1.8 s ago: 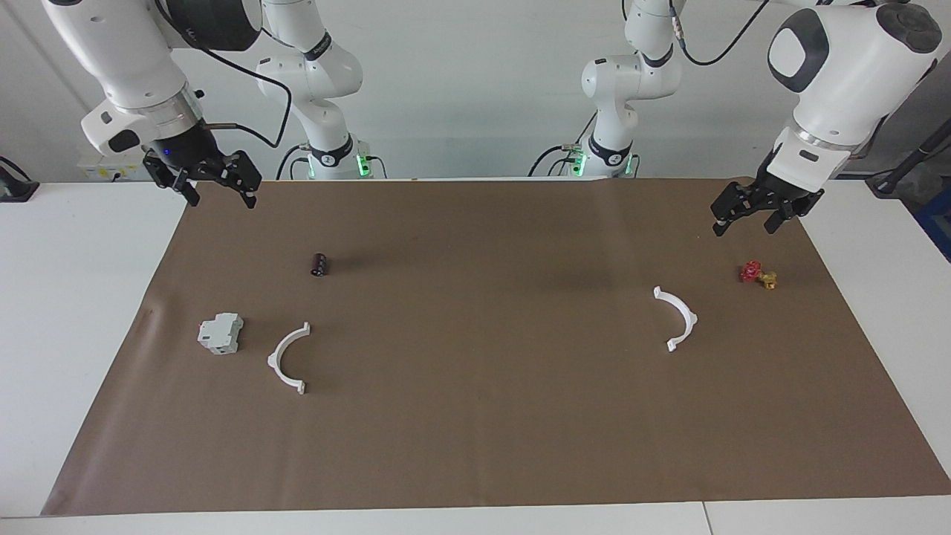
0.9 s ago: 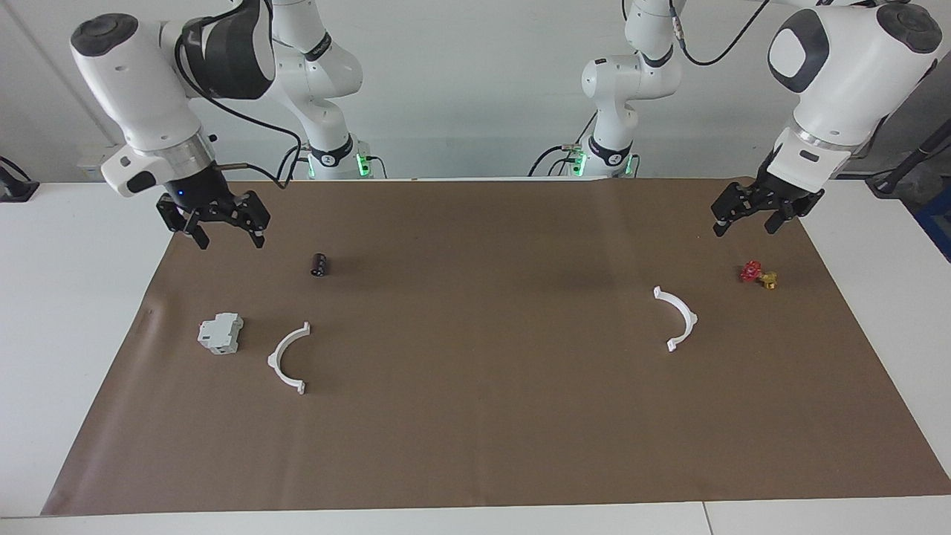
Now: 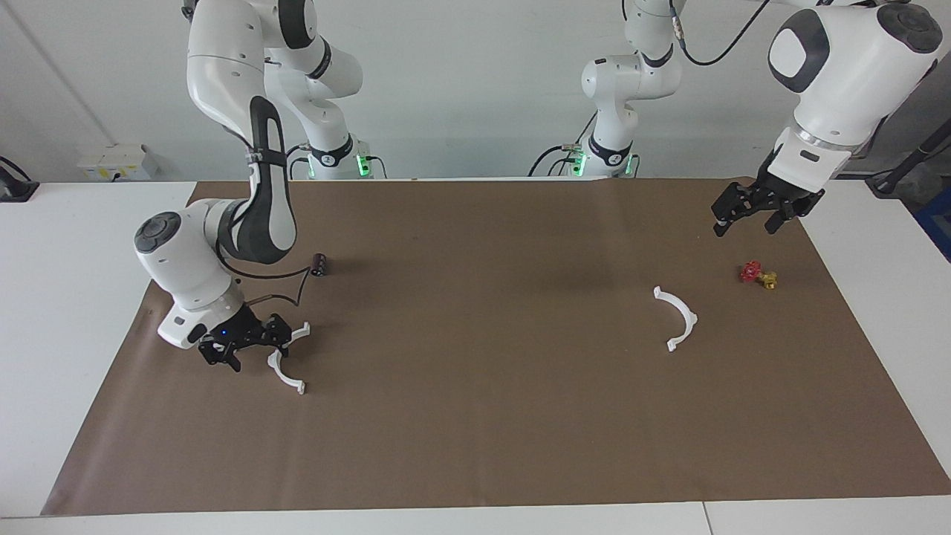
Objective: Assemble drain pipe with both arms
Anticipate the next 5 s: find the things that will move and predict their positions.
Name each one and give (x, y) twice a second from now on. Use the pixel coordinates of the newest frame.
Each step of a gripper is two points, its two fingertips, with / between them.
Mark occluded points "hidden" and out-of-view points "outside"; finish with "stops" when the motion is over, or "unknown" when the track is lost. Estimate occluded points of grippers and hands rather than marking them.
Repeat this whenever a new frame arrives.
white half-ring pipe clamp: (287, 357) (288, 357) (290, 355) (373, 336) (442, 321) (473, 317) (484, 318) stops
robot's left gripper: (723, 232)/(770, 229) (723, 232)/(771, 229) (723, 232)/(771, 229) (724, 232)/(771, 229) (724, 233)/(771, 229) (724, 233)/(772, 229) (724, 233)/(772, 229) (724, 233)/(772, 229) (720, 247)/(767, 243) (714, 272)/(757, 267) (712, 286)/(753, 280)
robot's right gripper: (240, 371)/(284, 358) (256, 374)/(286, 365) (271, 369)/(280, 366) (323, 360)/(333, 357) (435, 330)/(444, 327) (464, 327)/(473, 324) (470, 329)/(478, 326) (463, 329)/(492, 320) (405, 320)/(451, 313) (291, 284)/(342, 287) (207, 246)/(256, 252)

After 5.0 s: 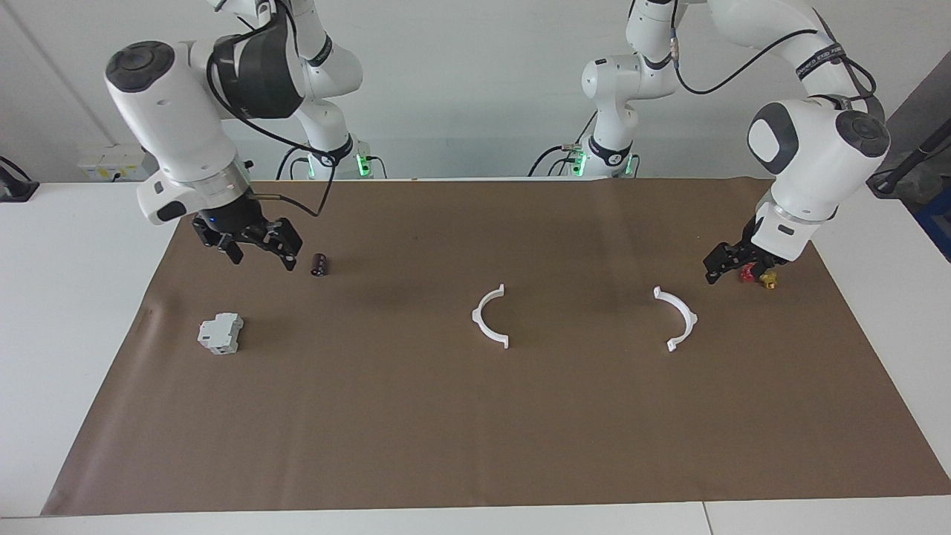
white half-ring pipe clamp: (678, 317) (678, 317) (678, 317) (678, 317) (678, 317) (678, 317) (678, 317) (678, 317) (678, 321) (646, 318) (614, 314)
robot's left gripper: (712, 286)/(753, 279) (702, 313)/(740, 306) (695, 325)/(734, 319) (688, 326)/(726, 320) (680, 319)/(718, 313) (678, 319)/(714, 313) (678, 323)/(714, 317) (682, 324)/(707, 319) (690, 324)/(699, 322) (660, 323)/(668, 321) (621, 314)/(629, 312)
robot's right gripper: (209, 247)/(258, 253) (172, 205)/(225, 209) (180, 202)/(234, 205) stops

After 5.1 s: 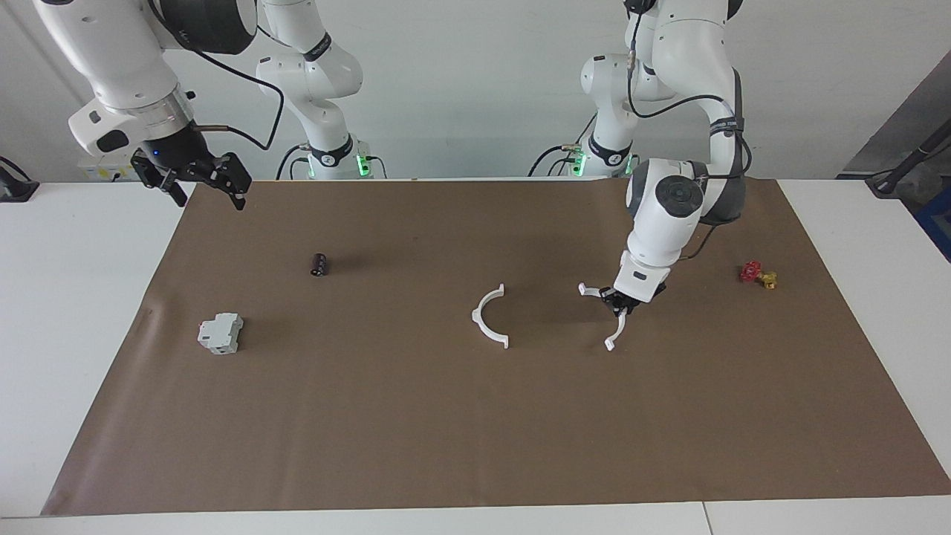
white half-ring pipe clamp: (606, 314) (568, 325) (540, 320) (535, 317) (529, 315) stops
robot's left gripper: (615, 316)/(624, 314) (577, 328)/(586, 327) (548, 324)/(556, 324) (545, 322)/(554, 321) (538, 316)/(546, 316) stops

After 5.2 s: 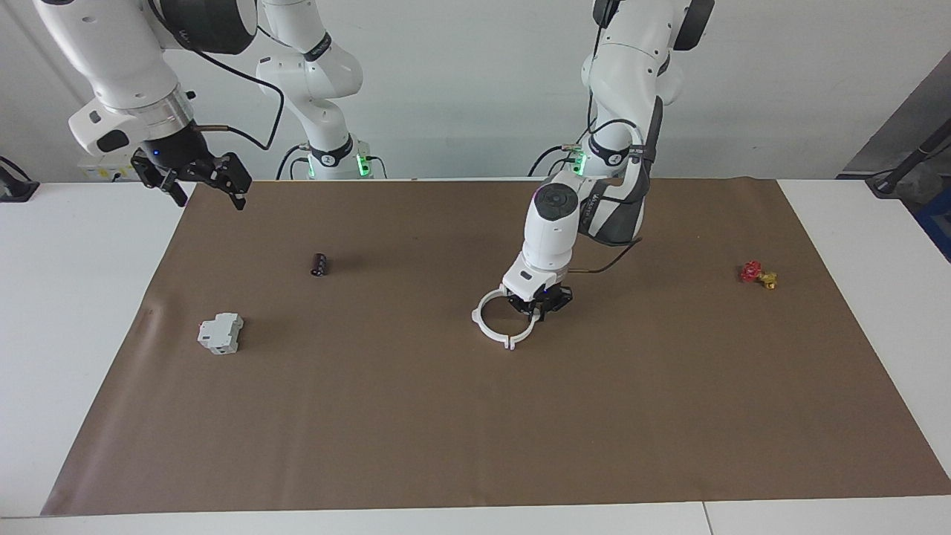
robot's left gripper: (531, 319)/(540, 319) (530, 319)/(539, 319) (518, 318)/(552, 317) (528, 311)/(568, 308) (592, 286)/(636, 282) (708, 259)/(754, 254) (747, 255)/(790, 248) (750, 216)/(797, 211) (729, 222)/(776, 218) stops

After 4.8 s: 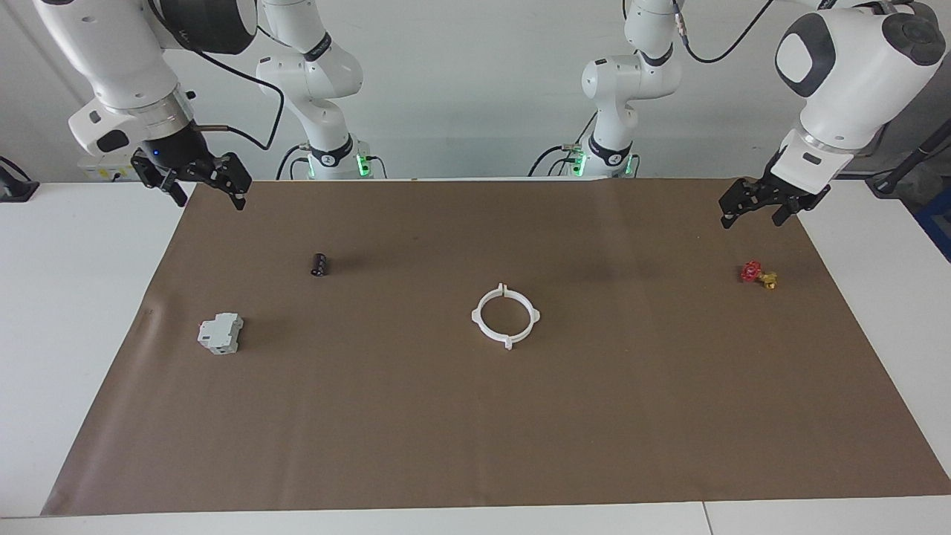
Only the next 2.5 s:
robot's left gripper: (729, 223)/(777, 221) (723, 221)/(772, 220) (725, 194)/(776, 193) stops

